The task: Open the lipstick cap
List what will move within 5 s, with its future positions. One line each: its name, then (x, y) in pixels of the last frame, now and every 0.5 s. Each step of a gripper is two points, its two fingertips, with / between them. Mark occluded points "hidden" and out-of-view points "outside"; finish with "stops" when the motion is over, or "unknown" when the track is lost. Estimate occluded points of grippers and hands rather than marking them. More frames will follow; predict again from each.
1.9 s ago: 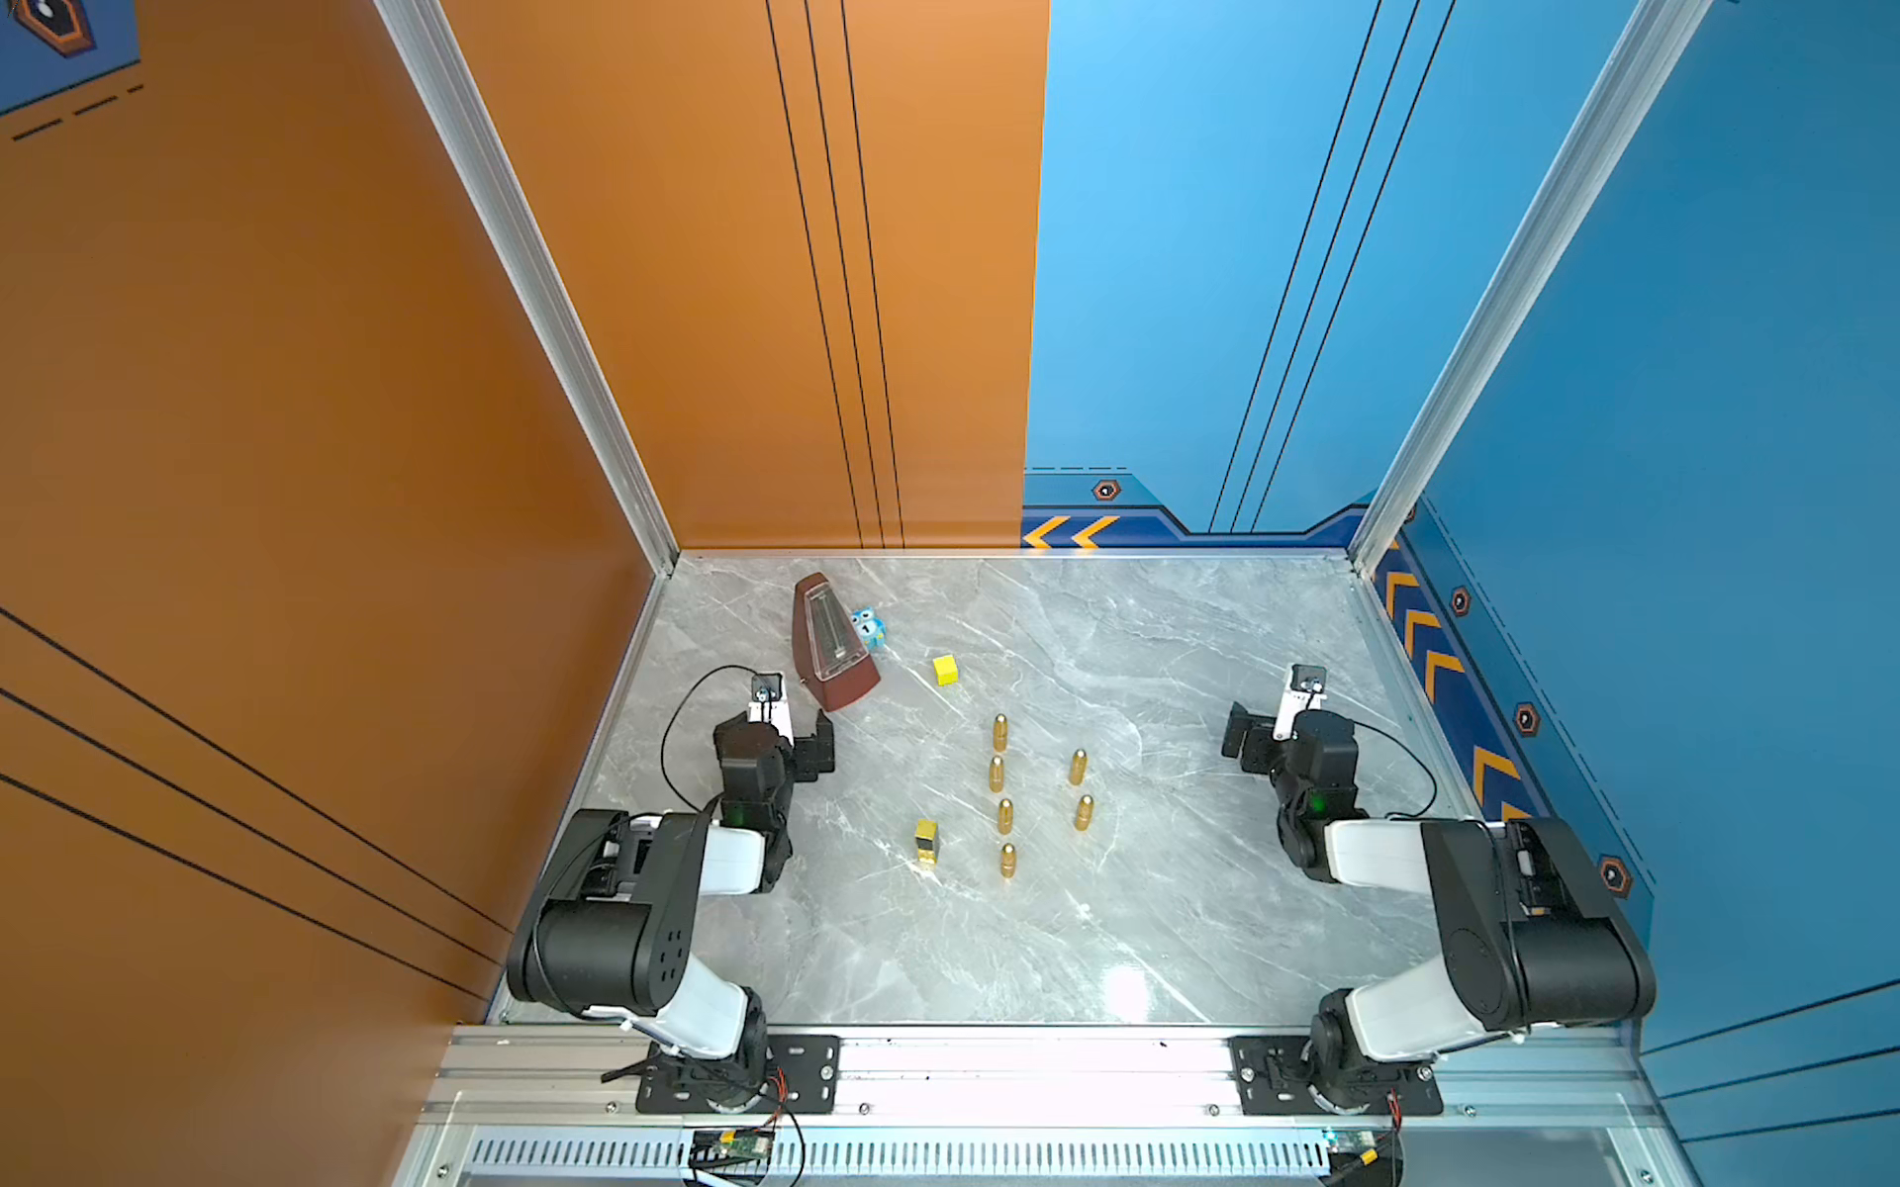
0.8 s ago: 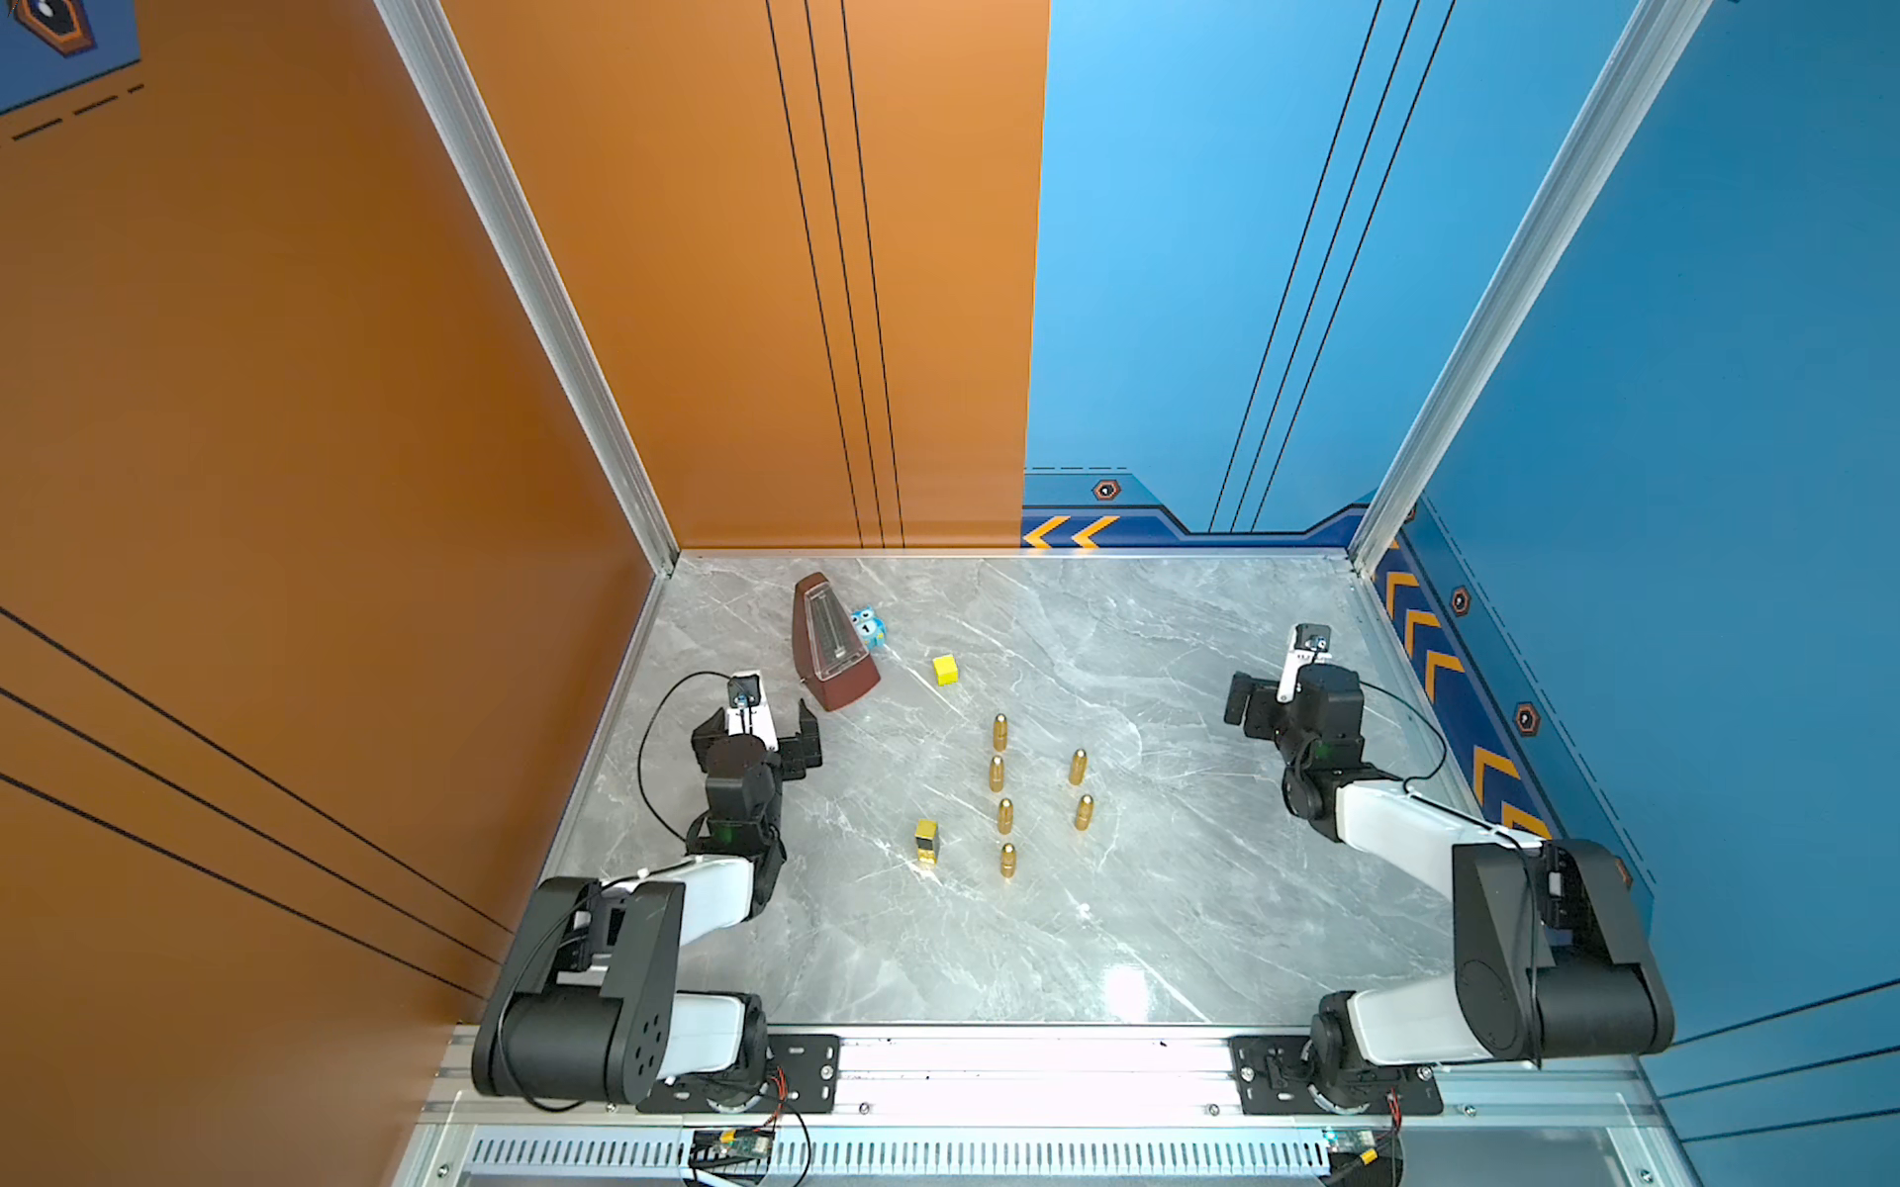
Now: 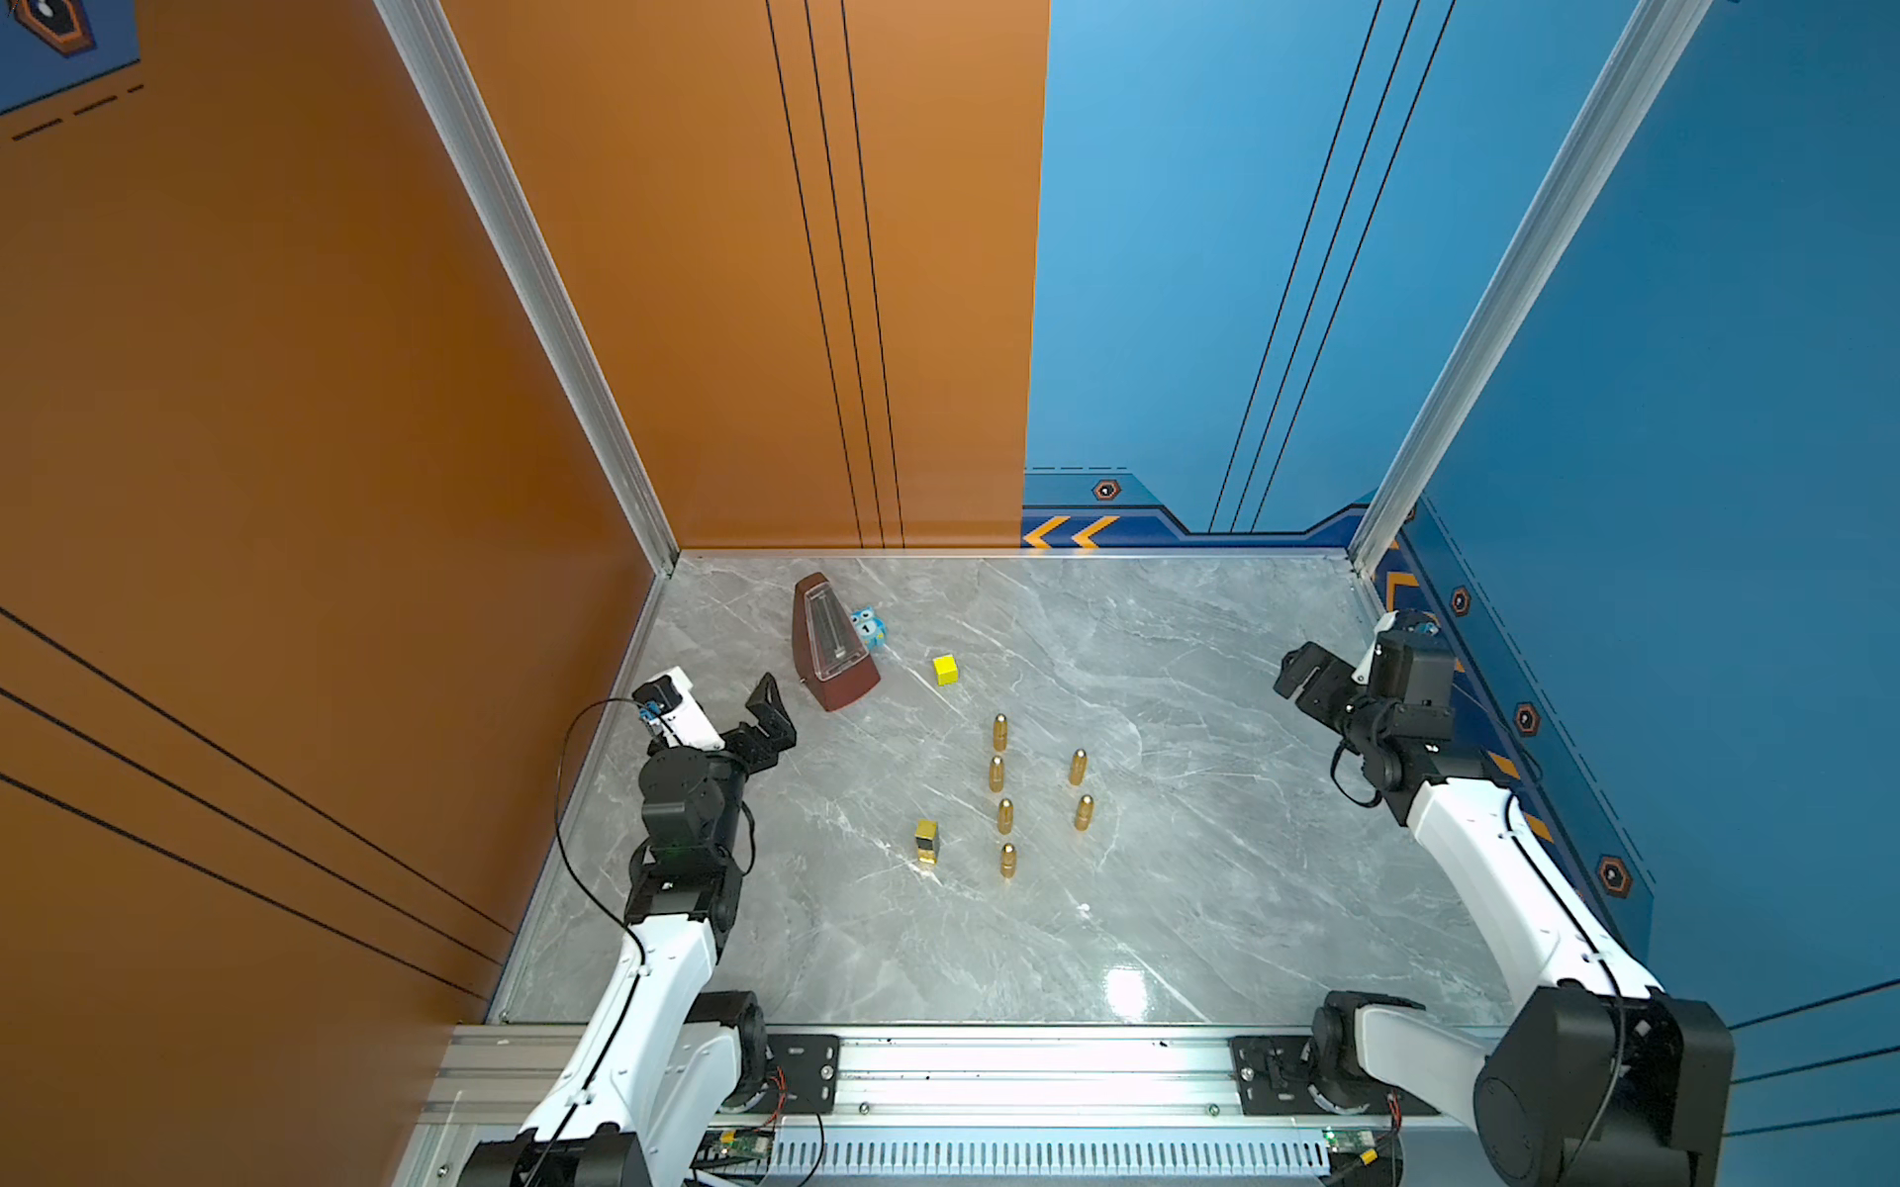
gold lipstick body: (1001, 736) (1001, 736) (1001, 736) (1001, 736) hidden hidden hidden hidden (1072, 775) stops
robot's left gripper: (702, 703)/(771, 678) (781, 719)/(854, 704) (836, 759)/(910, 768) (855, 770)/(927, 786) (865, 769)/(936, 788) (863, 767)/(935, 785) (864, 764)/(935, 784) (896, 740)/(965, 773) (1005, 762)/(1055, 816) (1055, 772)/(1078, 804) (1073, 779)/(1080, 790)
robot's right gripper: (1289, 658)/(1354, 698) (1146, 648)/(1212, 670) (992, 691)/(1046, 694) (980, 721)/(1020, 720) (990, 723)/(1017, 723) (997, 732)/(1012, 732) (996, 732)/(1009, 731) (1031, 703)/(1044, 703) (1067, 755)/(1079, 754) (1064, 773)/(1076, 774) (1064, 770)/(1075, 771)

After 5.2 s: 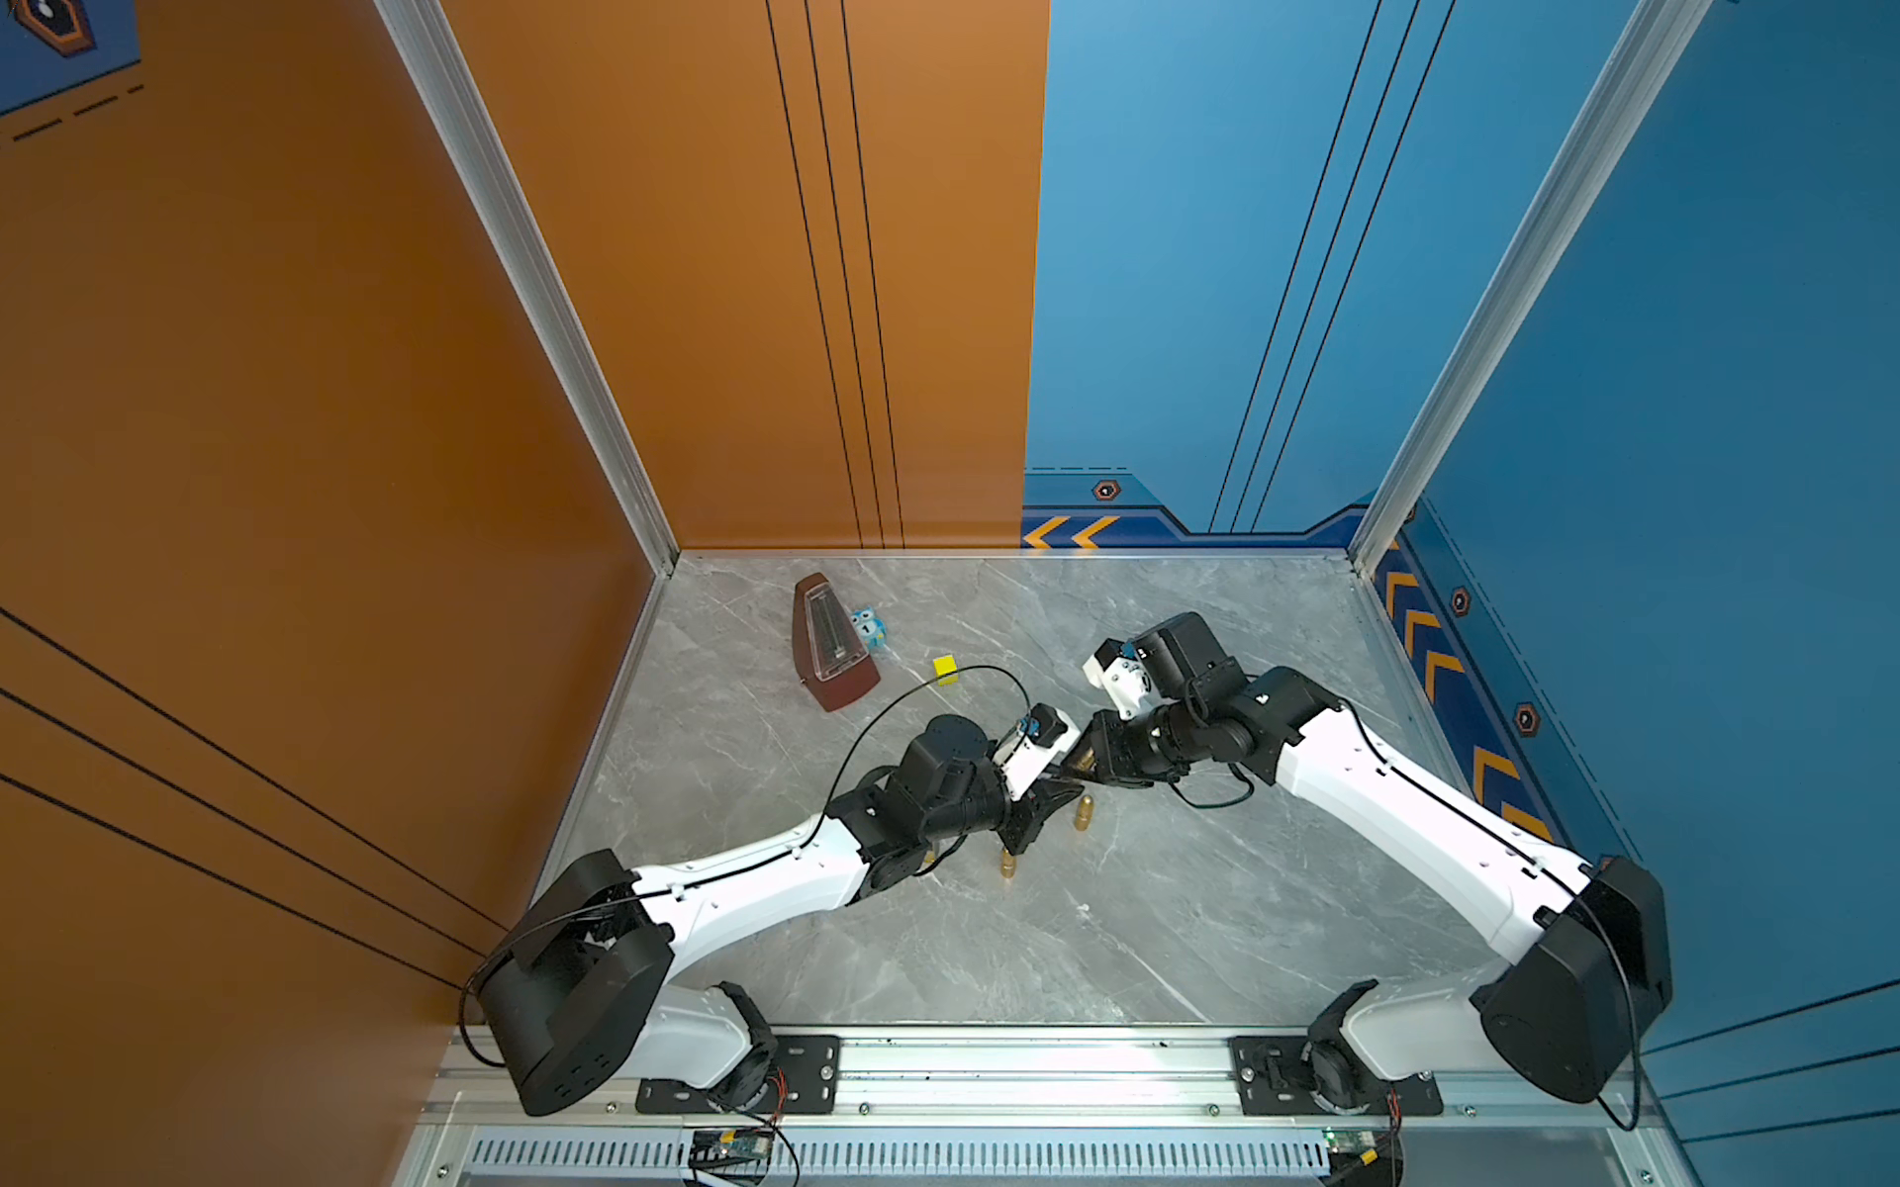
gold lipstick body: (1069, 775) (1069, 775) (1066, 775) (1066, 772) (1064, 769) (1052, 766) (1029, 738) (1015, 723) stops
gold lipstick cap: hidden hidden hidden hidden (1079, 747) (1098, 718) hidden hidden hidden hidden (1152, 742)
robot's left gripper: (1073, 778)/(1081, 789) (1068, 779)/(1076, 791) (1066, 776)/(1074, 787) (1058, 770)/(1067, 782) (1060, 767)/(1069, 778) (1040, 783)/(1049, 795) (1020, 750)/(1030, 760) stops
robot's right gripper: (1064, 769)/(1075, 771) (1061, 757)/(1085, 758) (1070, 754)/(1081, 754) (1069, 747)/(1079, 748) (1073, 742)/(1083, 743) (1110, 700)/(1120, 702) (1162, 735)/(1174, 736) (1151, 726)/(1163, 728) (1147, 729)/(1161, 731) (1134, 732)/(1166, 735) (1134, 718)/(1179, 725)

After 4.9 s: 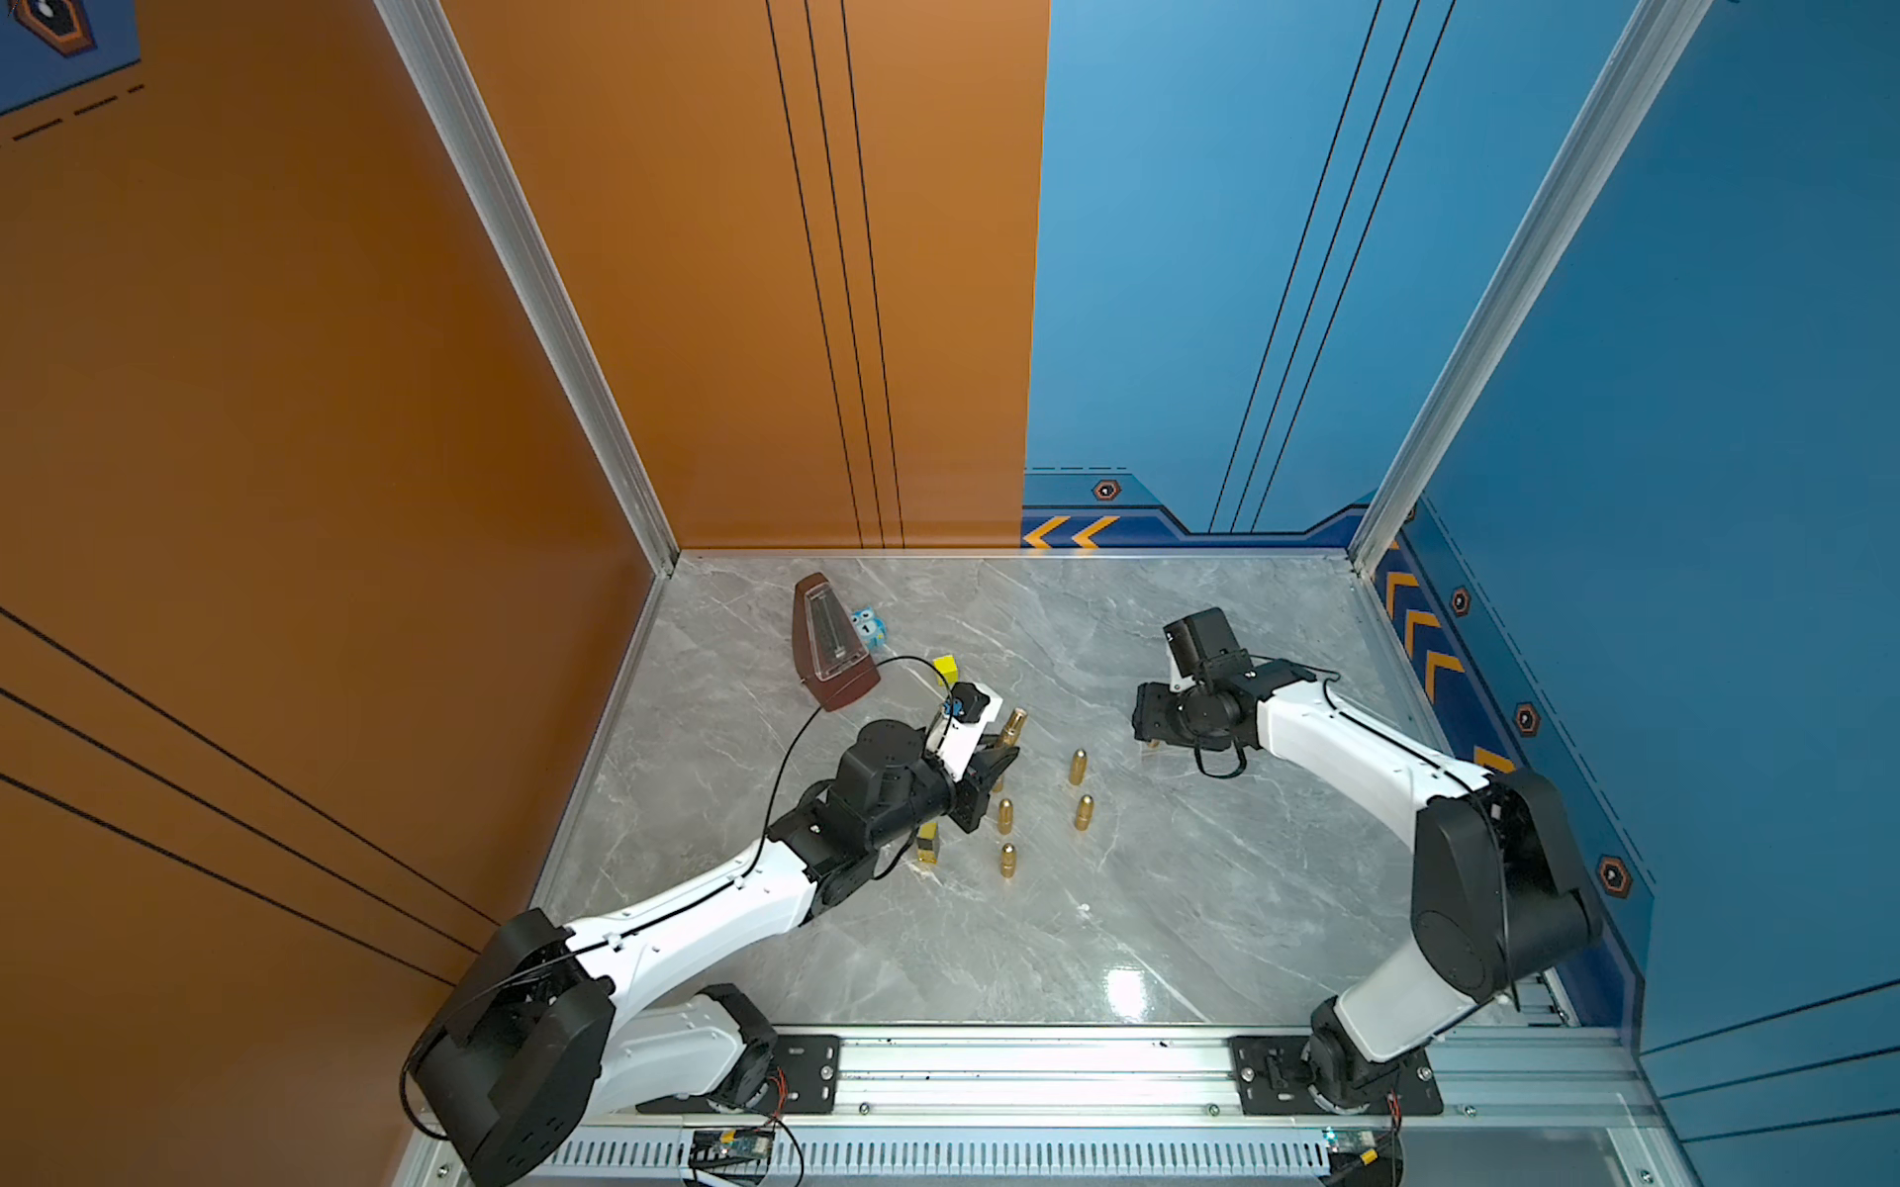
gold lipstick body: (1012, 727) (1027, 751) (1045, 777) (1051, 780) (1051, 780) (1048, 780) hidden hidden hidden hidden hidden
robot's left gripper: (1005, 741)/(1015, 750) (1020, 765)/(1029, 775) (1048, 783)/(1056, 794) (1052, 785)/(1061, 796) (1051, 785)/(1059, 796) (1042, 767)/(1065, 796) (983, 741)/(1042, 788) (954, 734)/(1017, 768) (963, 733)/(1026, 766) stops
robot's right gripper: (1135, 721)/(1179, 728) (1112, 731)/(1153, 737) (1059, 775)/(1094, 777) (1037, 782)/(1058, 783) (1041, 782)/(1052, 782) (1051, 763)/(1062, 762) (1106, 717)/(1119, 716) (1120, 709)/(1133, 708) (1121, 722)/(1134, 722) stops

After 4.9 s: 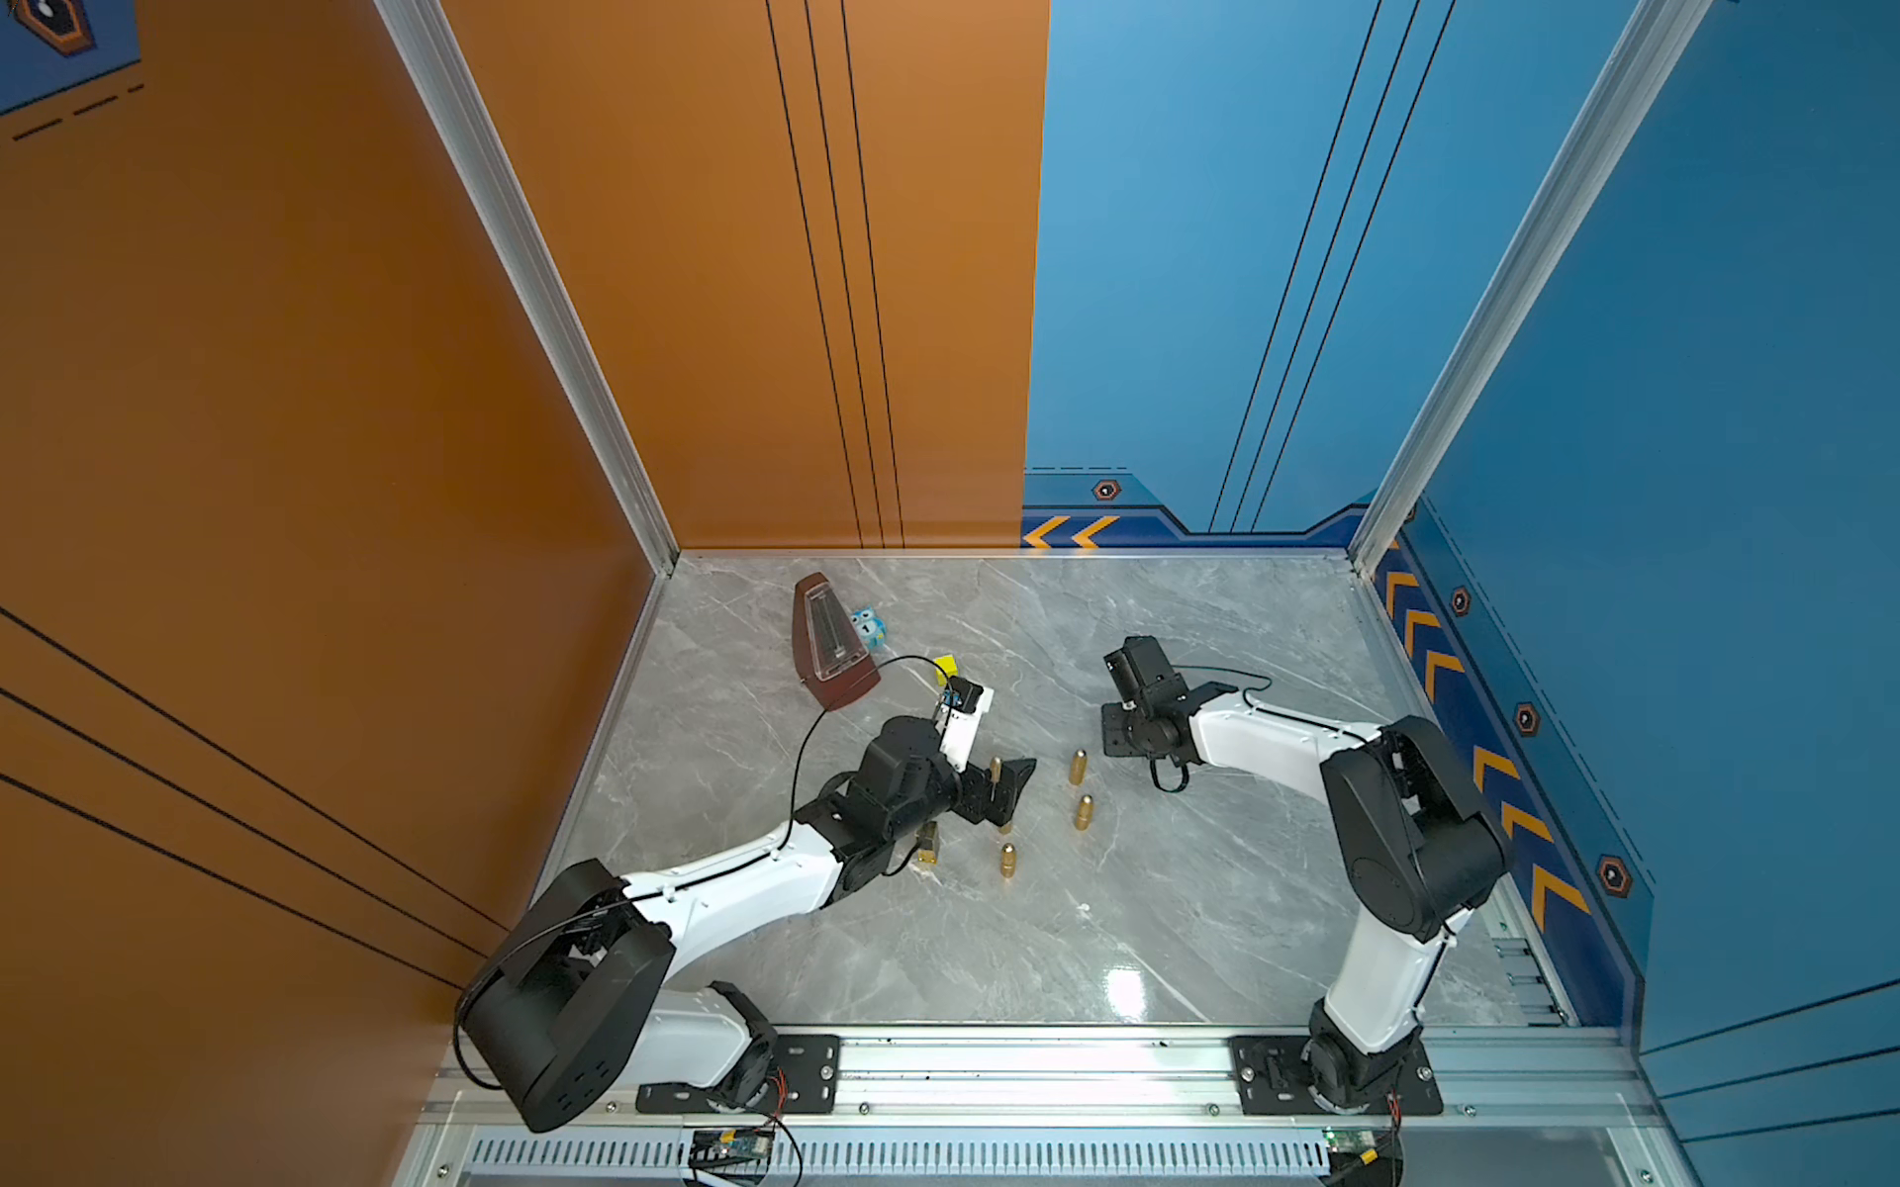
robot's left gripper: (972, 731)/(1033, 764) (973, 731)/(1034, 765) (974, 735)/(1034, 770) (983, 758)/(1042, 802) (985, 764)/(1043, 811) (981, 761)/(1040, 807) (983, 758)/(1042, 804) (982, 758)/(1042, 803) (984, 751)/(1043, 800) (1038, 779)/(1081, 837) (1078, 782)/(1103, 819)
robot's right gripper: (1121, 730)/(1133, 730) (1118, 739)/(1136, 738) (1112, 739)/(1145, 738) (1084, 747)/(1127, 746) (1061, 762)/(1098, 760) (1062, 764)/(1087, 763) (1068, 769)/(1085, 768) (1070, 765)/(1083, 763) (1085, 741)/(1098, 740) (1096, 775)/(1108, 775) (1090, 795)/(1101, 796)

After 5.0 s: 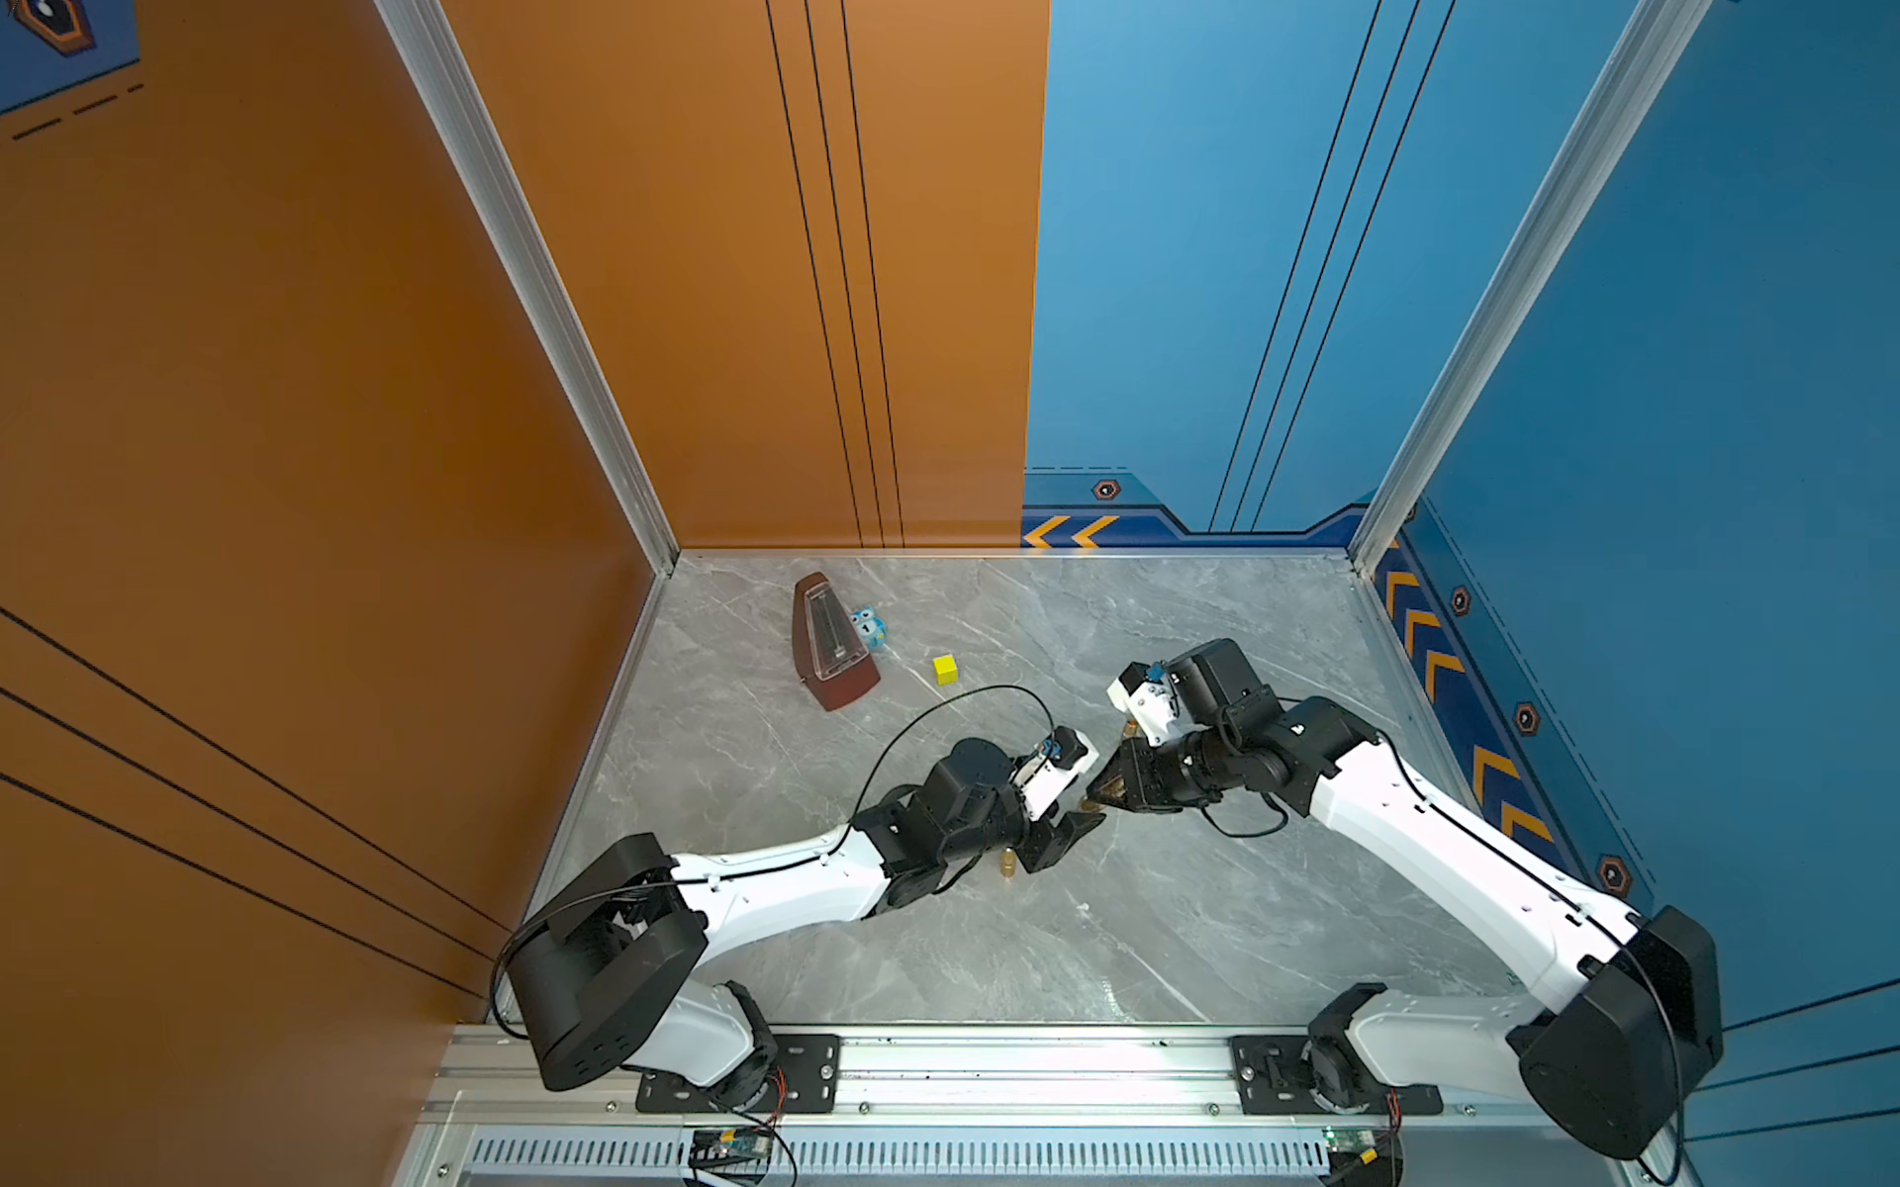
gold lipstick body: (1089, 804) (1087, 801) (1087, 797) (1087, 795) (1089, 795) (1089, 795) (1092, 783) (1088, 781) (1079, 774) (1069, 765) (1063, 759)
gold lipstick cap: hidden hidden hidden hidden hidden hidden (1107, 769) (1144, 751) hidden hidden hidden
robot's left gripper: (1078, 782)/(1103, 819) (1092, 796)/(1102, 812) (1093, 796)/(1102, 808) (1089, 792)/(1097, 804) (1088, 794)/(1096, 807) (1086, 793)/(1094, 805) (1089, 785)/(1098, 798) (1073, 795)/(1082, 807) (1063, 784)/(1072, 796) (1050, 777)/(1060, 788) (1046, 773)/(1056, 784)
robot's right gripper: (1090, 795)/(1101, 796) (1088, 791)/(1099, 791) (1086, 784)/(1101, 786) (1094, 773)/(1115, 775) (1095, 776)/(1108, 777) (1095, 775)/(1105, 776) (1103, 766)/(1112, 768) (1134, 745)/(1144, 747) (1154, 779)/(1167, 780) (1134, 783)/(1146, 784) (1127, 776)/(1139, 776)

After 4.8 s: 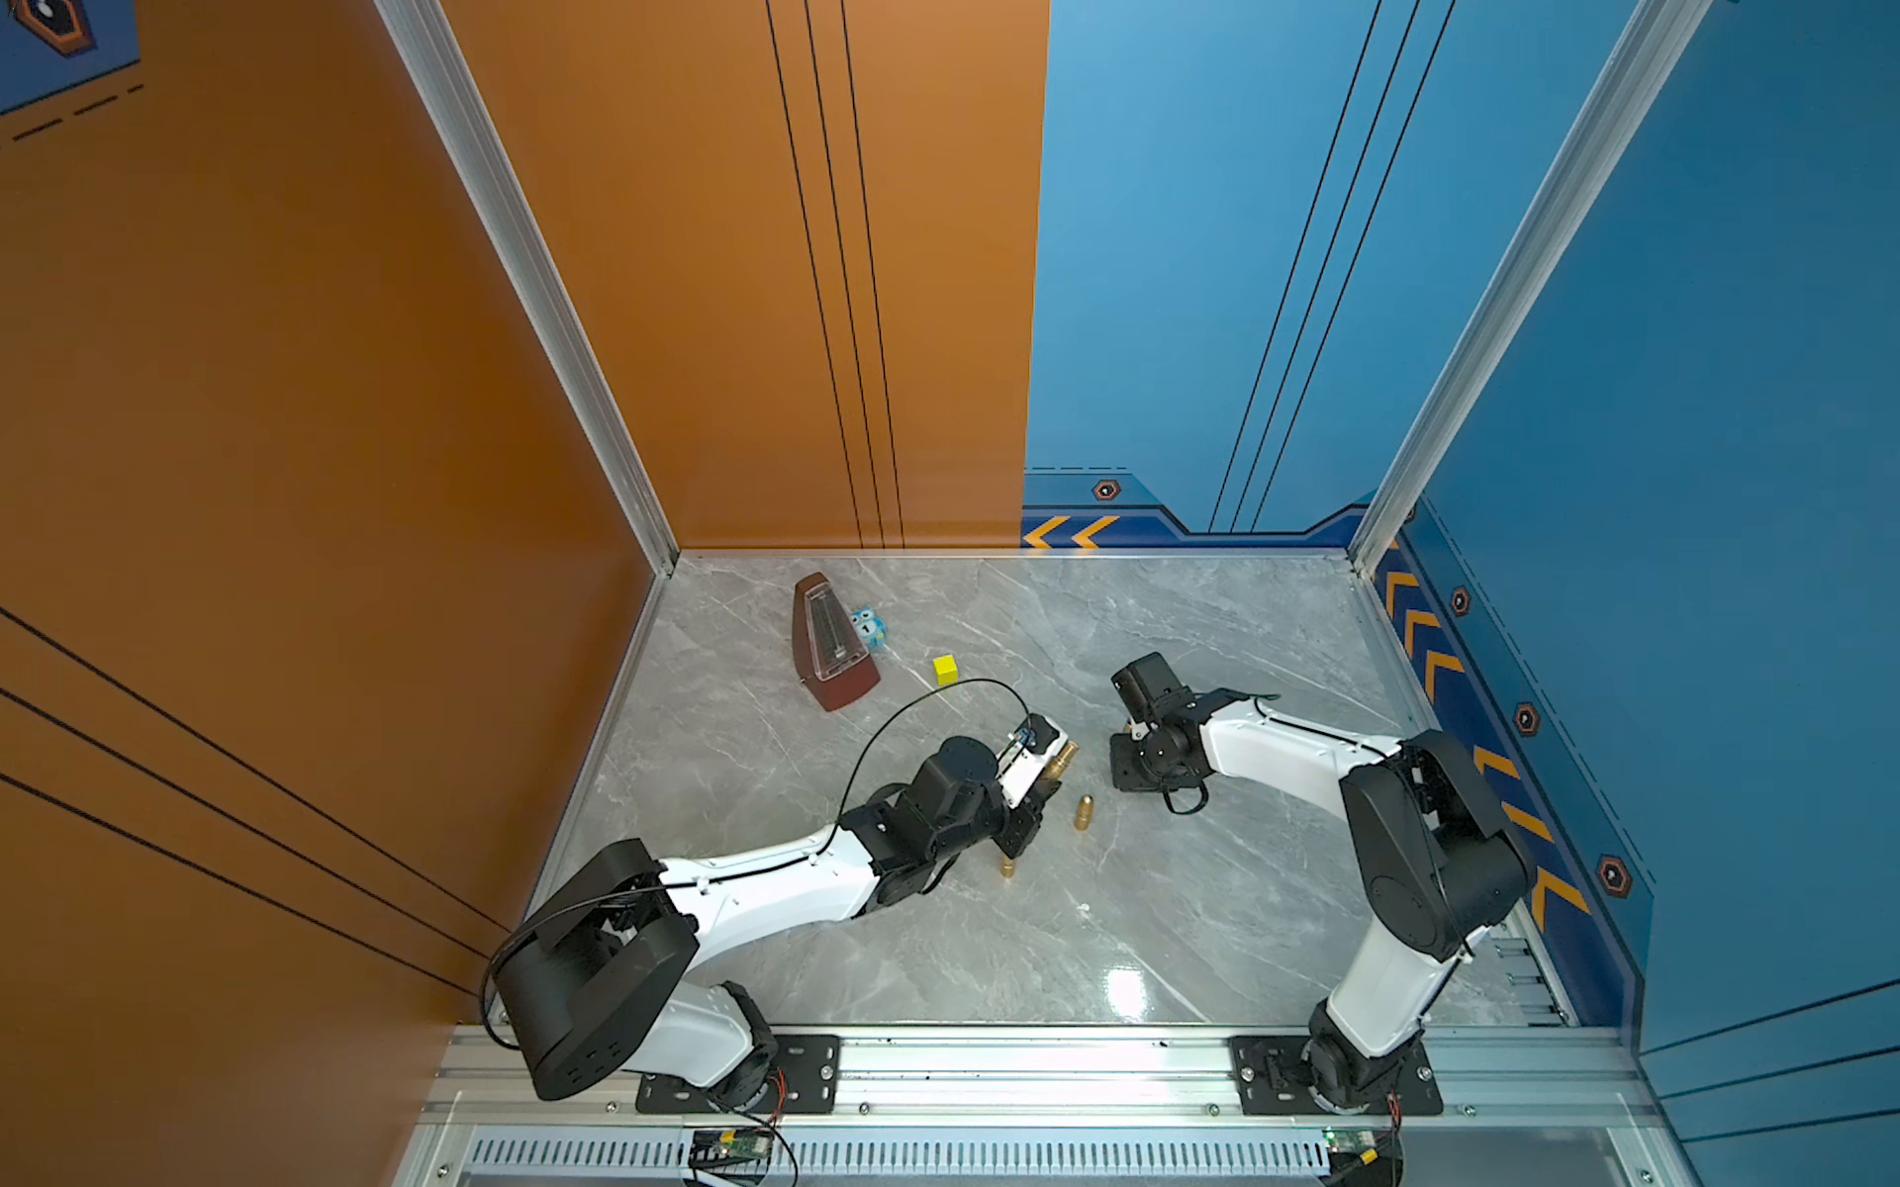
gold lipstick body: (1063, 760) (1063, 758) (1063, 757) (1068, 763) (1073, 770) (1077, 777) (1079, 785) (1081, 789) (1088, 784) (1105, 759) hidden
robot's left gripper: (1047, 774)/(1057, 785) (1046, 773)/(1056, 784) (1046, 773)/(1056, 783) (1045, 773)/(1055, 783) (1056, 784)/(1066, 795) (1076, 791)/(1085, 803) (1081, 792)/(1090, 804) (1081, 791)/(1090, 802) (1083, 784)/(1093, 797) (1036, 761)/(1076, 803) (999, 761)/(1056, 812)
robot's right gripper: (1126, 776)/(1139, 776) (1125, 777)/(1139, 777) (1119, 779)/(1140, 779) (1122, 772)/(1157, 772) (1120, 769)/(1161, 771) (1086, 774)/(1118, 779) (1077, 773)/(1094, 777) (1079, 778)/(1089, 780) (1085, 773)/(1095, 774) (1106, 739)/(1118, 740) (1106, 742)/(1118, 741)

